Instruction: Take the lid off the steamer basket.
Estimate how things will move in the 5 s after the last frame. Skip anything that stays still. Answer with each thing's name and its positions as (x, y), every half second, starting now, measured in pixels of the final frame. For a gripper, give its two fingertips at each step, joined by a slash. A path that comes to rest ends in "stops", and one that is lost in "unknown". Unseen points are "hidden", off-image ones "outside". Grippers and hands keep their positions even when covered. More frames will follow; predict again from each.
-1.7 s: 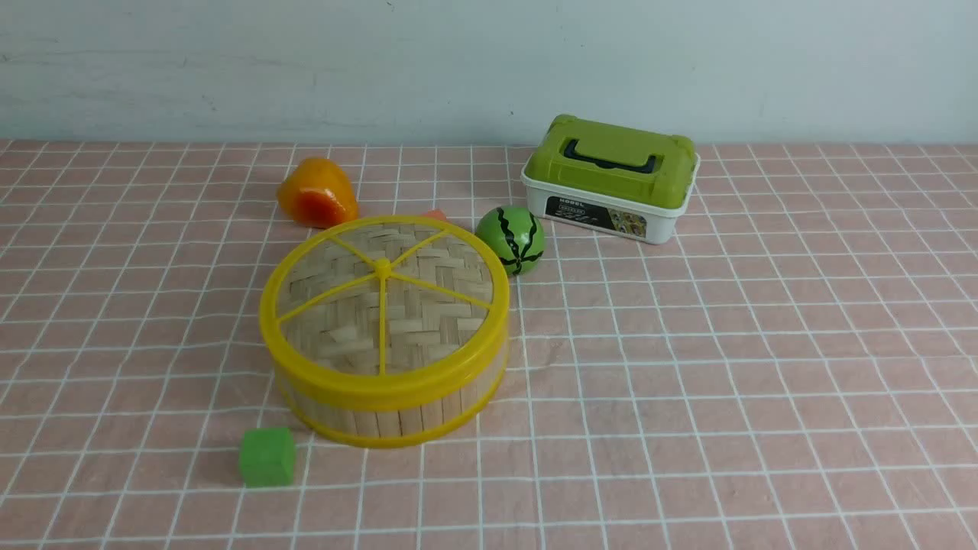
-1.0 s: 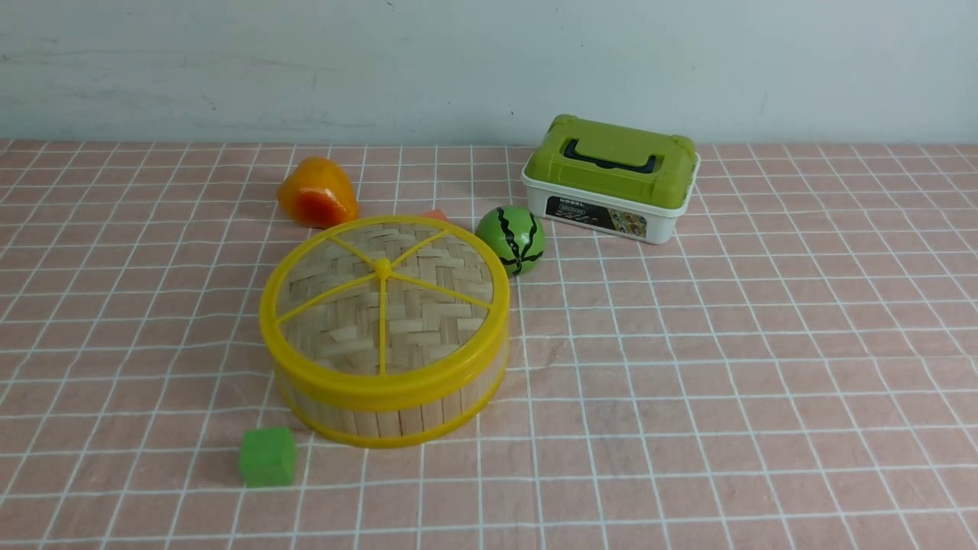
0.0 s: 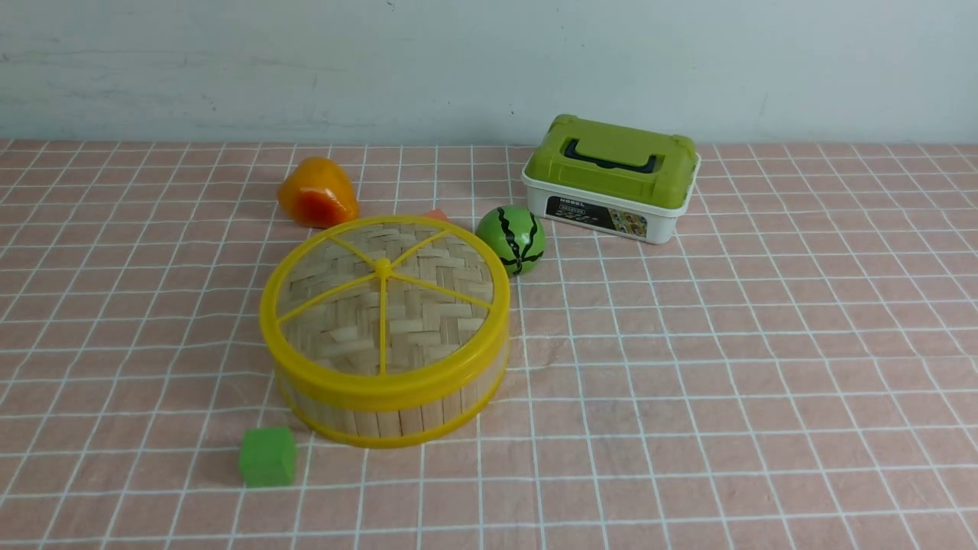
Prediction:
yellow-rimmed woven steamer lid: (385, 304) (385, 304) (385, 304) (385, 304) (385, 304) (385, 304) (385, 304) (385, 304) (385, 304) (386, 304) (396, 226)
robot's right gripper: outside outside outside (946, 201)/(948, 200) (588, 176)/(592, 174) (373, 245)/(419, 227) (346, 249)/(387, 236) (353, 264)/(382, 255) (348, 253)/(374, 245) (357, 257)/(370, 253) (357, 193)/(368, 190)

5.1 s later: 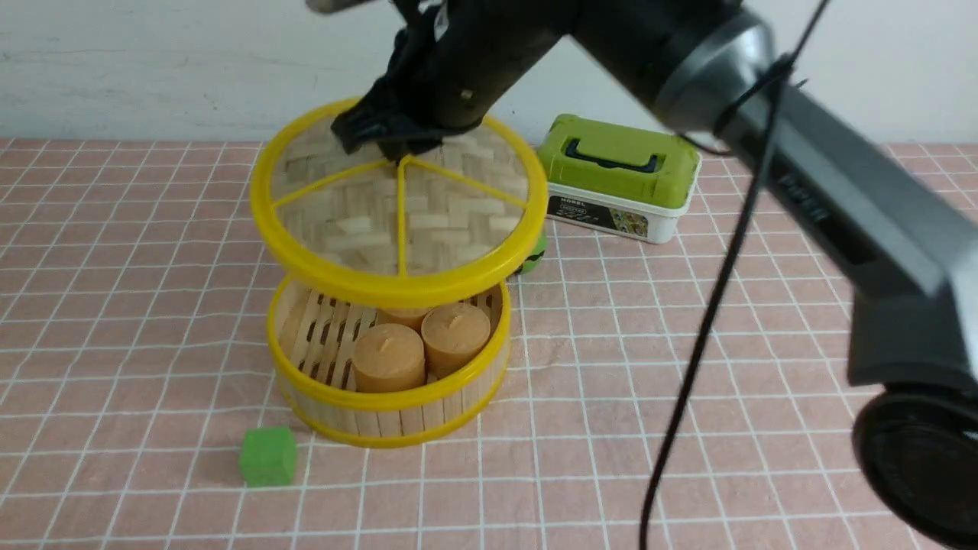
yellow-rimmed woven steamer lid: (399, 200) (643, 145) (702, 339) (703, 379) (689, 382) stops
robot's right gripper: (370, 135)/(382, 132) (598, 71)/(610, 68) (706, 294)/(717, 293) (680, 327)/(691, 327) (710, 236)/(745, 235) (939, 280)/(939, 280) (969, 378)/(971, 377) outside outside outside outside

